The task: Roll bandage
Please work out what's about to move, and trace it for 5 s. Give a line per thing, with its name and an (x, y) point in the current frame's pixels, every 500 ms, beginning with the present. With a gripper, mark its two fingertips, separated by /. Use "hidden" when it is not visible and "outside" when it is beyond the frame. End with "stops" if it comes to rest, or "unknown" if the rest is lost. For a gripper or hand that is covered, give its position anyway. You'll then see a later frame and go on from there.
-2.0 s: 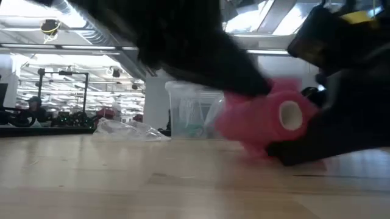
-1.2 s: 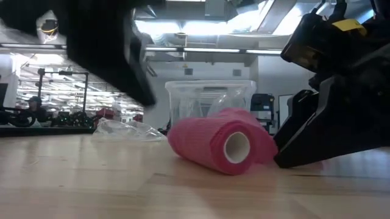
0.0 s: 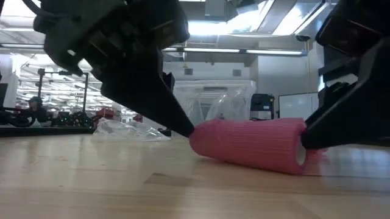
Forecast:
pink bandage roll: (251, 145) (254, 144) (257, 142) (262, 138) (263, 138) (264, 137) (256, 117) (236, 70) (207, 79) (211, 84) (212, 84)
robot's left gripper: (191, 135)/(188, 134) (199, 145)/(199, 144) (210, 131)/(212, 128) (207, 122)/(204, 114) (218, 115)/(219, 110) (221, 117)/(227, 109) (220, 116)/(220, 116) outside outside outside outside
robot's right gripper: (296, 144)/(286, 146) (297, 171)/(283, 157) (295, 170)/(282, 156) (289, 168)/(278, 153) (290, 166)/(278, 153) (296, 166)/(279, 156) (296, 166)/(279, 154) (361, 10)/(307, 45) outside outside outside/(234, 17)

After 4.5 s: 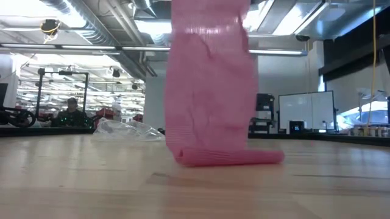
pink bandage roll: (211, 84) (212, 84) (214, 84) (214, 84) (220, 82) (228, 81) (244, 82) hidden hidden hidden hidden
robot's right gripper: outside outside/(234, 17) outside/(217, 16) (211, 20)/(211, 24) outside outside outside outside outside outside outside

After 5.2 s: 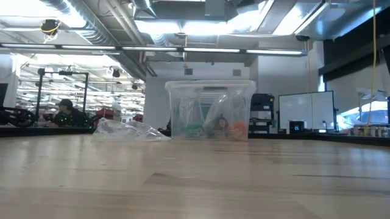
pink bandage roll: hidden hidden (201, 5) (209, 13) (202, 15) (183, 28) (187, 35) (204, 12) (207, 12) stops
robot's right gripper: outside outside outside/(204, 9) (206, 1)/(206, 23) outside/(226, 19) outside outside outside outside outside outside

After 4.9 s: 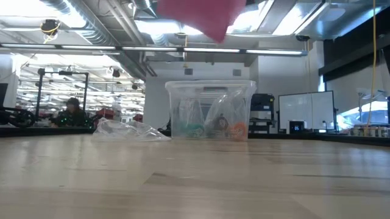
pink bandage roll: (204, 15) (213, 20) (177, 60) (233, 42) (197, 54) (202, 54) (216, 51) (242, 42) (236, 41) (217, 40) (222, 38)
robot's right gripper: outside (240, 30)/(240, 30) (274, 7)/(267, 25) outside outside outside outside outside outside outside outside

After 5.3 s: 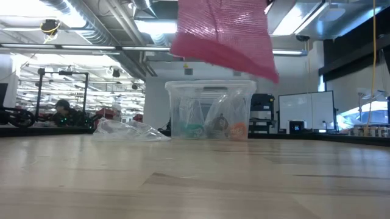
pink bandage roll: (224, 34) hidden hidden hidden hidden hidden hidden hidden (203, 4) (204, 2) (247, 2)
robot's right gripper: outside outside outside outside outside outside (186, 6)/(196, 31) outside/(208, 16) outside/(200, 12) outside outside

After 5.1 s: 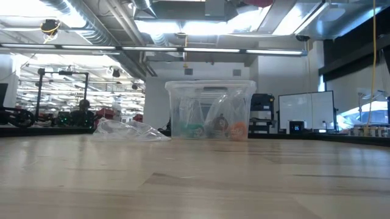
pink bandage roll: (258, 2) (216, 63) (251, 24) (274, 2) hidden (269, 7) (263, 7) hidden hidden hidden hidden
robot's right gripper: outside outside outside outside outside/(305, 23) outside outside outside outside outside outside

